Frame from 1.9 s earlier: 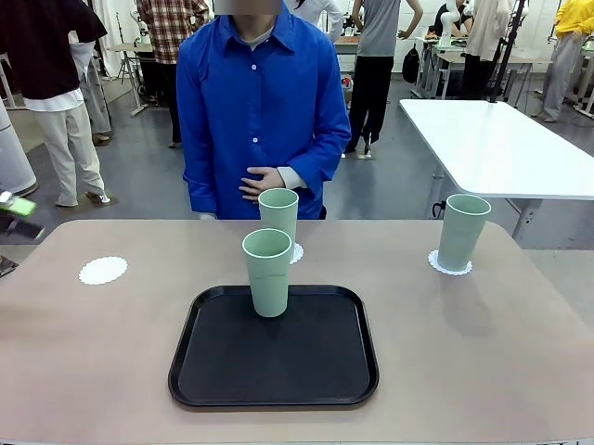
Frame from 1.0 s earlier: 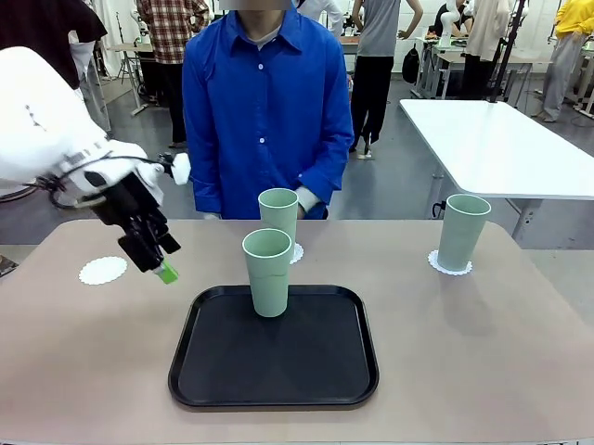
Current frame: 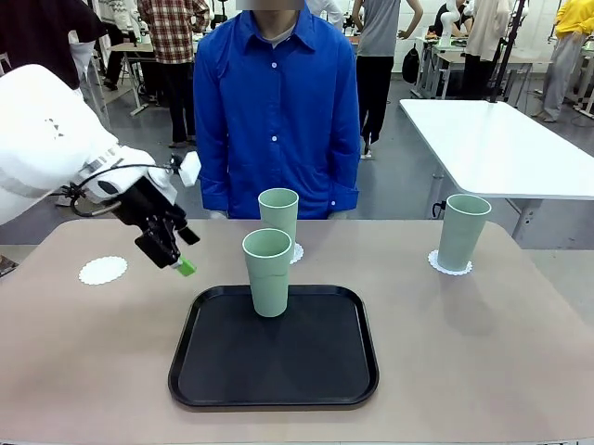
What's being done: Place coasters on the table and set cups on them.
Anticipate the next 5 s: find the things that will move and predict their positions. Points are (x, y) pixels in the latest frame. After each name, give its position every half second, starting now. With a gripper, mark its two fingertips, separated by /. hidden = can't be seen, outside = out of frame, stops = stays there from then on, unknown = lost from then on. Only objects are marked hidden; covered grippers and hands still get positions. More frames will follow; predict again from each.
light green plastic cup: (268, 272) (268, 272) (268, 272) (268, 272) (268, 272) (268, 272) (268, 272) (268, 272) (269, 272) (269, 271) (264, 252)
robot's left gripper: (190, 276)/(195, 246) (201, 253)/(215, 223) (213, 292)/(225, 265) (223, 290)/(230, 259) (224, 289)/(231, 259) (240, 288)/(244, 262) (252, 293)/(257, 266) (259, 293)/(265, 266) (270, 297)/(276, 270) (284, 283)/(284, 282) (272, 284)/(278, 259)

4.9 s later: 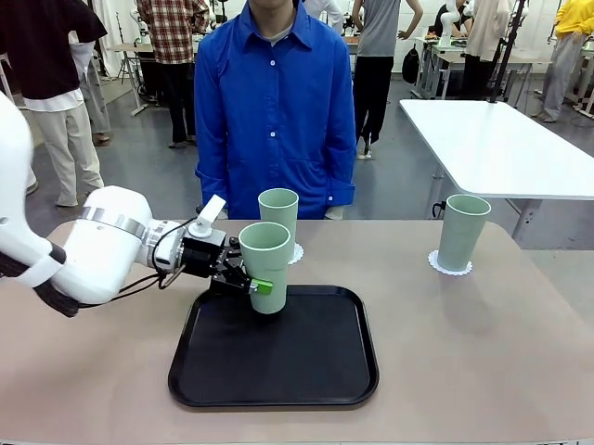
light green plastic cup: (266, 266) (252, 193) (239, 180) (174, 176) (88, 192) (70, 203) (77, 208) (84, 214) (89, 219) (87, 227) (86, 234)
robot's left gripper: (273, 290)/(279, 265) (264, 223)/(270, 195) (262, 214)/(267, 186) (180, 195)/(180, 173) (102, 210)/(98, 197) (87, 213)/(83, 203) (87, 216)/(82, 207) (105, 227)/(106, 210) (101, 235)/(103, 217) (95, 241)/(98, 225) (98, 249)/(100, 233)

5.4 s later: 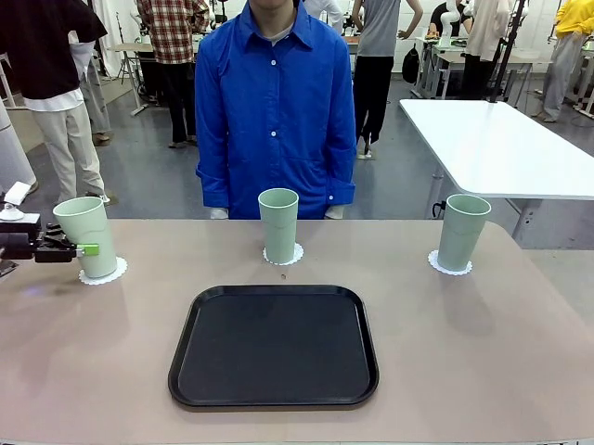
robot's left gripper: (100, 250)/(102, 235) (100, 252)/(103, 235) (99, 252)/(103, 235) (98, 256)/(105, 238) (92, 260)/(99, 242) (85, 262)/(92, 243) (72, 270)/(83, 250) (39, 268)/(46, 247) outside outside (39, 225)/(27, 199)

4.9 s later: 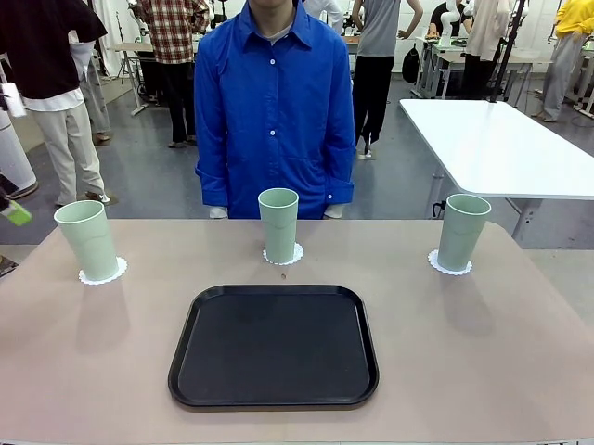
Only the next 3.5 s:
robot's left gripper: (25, 221)/(15, 195) (64, 239)/(52, 214) (58, 231)/(45, 206) (44, 255)/(23, 235) (15, 279)/outside outside outside outside

